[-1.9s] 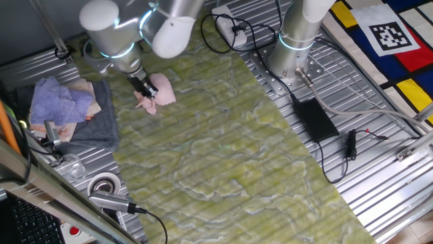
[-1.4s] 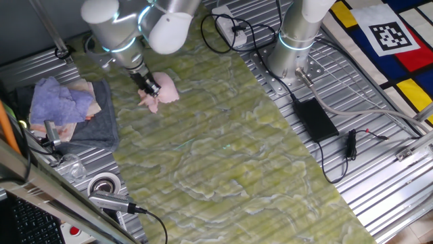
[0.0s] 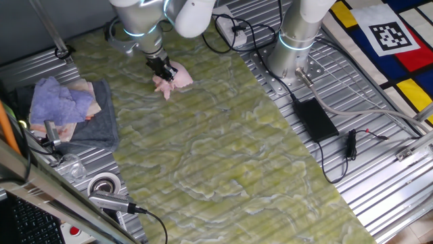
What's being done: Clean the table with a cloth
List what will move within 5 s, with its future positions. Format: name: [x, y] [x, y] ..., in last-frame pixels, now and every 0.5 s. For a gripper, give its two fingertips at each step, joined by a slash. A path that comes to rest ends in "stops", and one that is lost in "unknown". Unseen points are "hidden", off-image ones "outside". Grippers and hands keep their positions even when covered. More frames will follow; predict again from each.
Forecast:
pink cloth: [173, 79] [161, 77] [151, 77] [145, 81] [148, 88] [153, 97] [157, 108] [159, 114] [153, 110] [145, 101] [148, 103]
gripper: [169, 83]/[168, 82] [158, 82]/[157, 81] [147, 81]/[146, 81] [141, 86]/[139, 85] [145, 97]/[144, 96] [149, 106]/[147, 105] [153, 117]/[152, 116] [154, 122]/[153, 121] [145, 112]/[144, 111] [140, 100]/[138, 100] [146, 110]/[145, 109]

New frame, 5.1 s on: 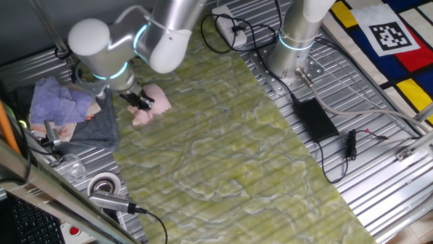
pink cloth: [150, 104] [157, 113] [158, 115] [158, 115] [159, 119] [166, 127] [173, 128] [187, 127] [189, 126] [189, 126] [186, 121]
gripper: [148, 113]/[147, 112] [152, 120]/[151, 119] [153, 122]/[152, 121] [153, 121]/[152, 120] [155, 127]/[154, 126] [162, 136]/[161, 135] [170, 136]/[169, 135] [182, 134]/[181, 133] [185, 133]/[184, 132] [184, 132]/[183, 131] [182, 127]/[181, 125]

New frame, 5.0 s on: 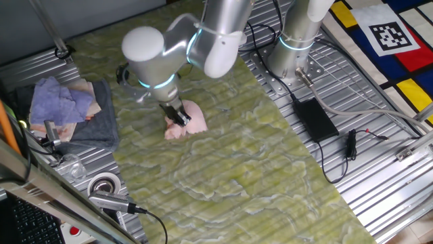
pink cloth: [186, 121] [178, 110] [174, 101] [183, 98] [197, 95] [201, 94] [202, 94] [201, 94] [200, 94] [200, 94] [202, 98]
gripper: [182, 127]/[181, 125] [176, 113]/[174, 112] [172, 102]/[171, 102] [180, 100]/[178, 99] [192, 98]/[191, 97] [200, 97]/[198, 96] stops

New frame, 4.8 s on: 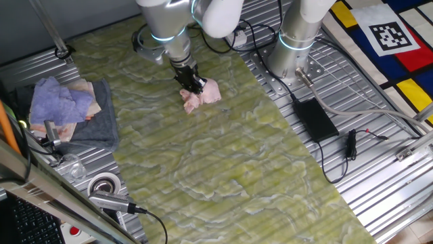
pink cloth: [200, 94] [206, 104] [211, 116] [212, 125] [198, 115] [197, 113] [210, 123] [221, 136] [224, 150] stops
gripper: [198, 97]/[197, 96] [200, 100]/[198, 100] [207, 117]/[206, 116] [210, 128]/[209, 127] [196, 117]/[195, 116] [194, 115]/[192, 115] [203, 123]/[201, 123] [216, 132]/[214, 132] [225, 139]/[221, 135] [230, 144]/[219, 130] [219, 137]/[208, 124]

